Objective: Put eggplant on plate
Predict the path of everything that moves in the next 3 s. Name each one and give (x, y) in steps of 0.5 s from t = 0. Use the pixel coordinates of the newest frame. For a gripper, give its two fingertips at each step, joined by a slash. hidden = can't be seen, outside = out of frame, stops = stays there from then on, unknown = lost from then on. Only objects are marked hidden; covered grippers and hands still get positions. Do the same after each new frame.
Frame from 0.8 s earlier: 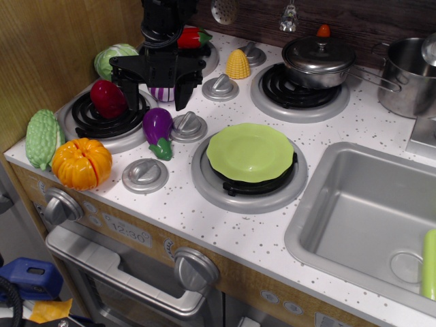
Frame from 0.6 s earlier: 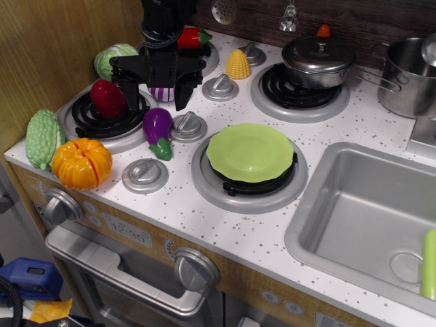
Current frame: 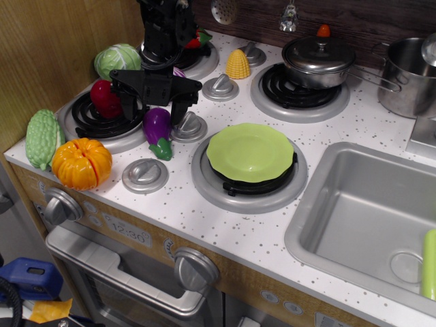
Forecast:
purple toy eggplant: (158, 132) (158, 132) (158, 130) (156, 132) (156, 121) (196, 117) (232, 134)
black robot gripper: (130, 121)/(174, 125) (132, 127)/(174, 133) (140, 123)/(173, 130) (137, 126)/(171, 132) (134, 117)/(170, 120) (173, 118)/(208, 113) (206, 139)/(240, 129)

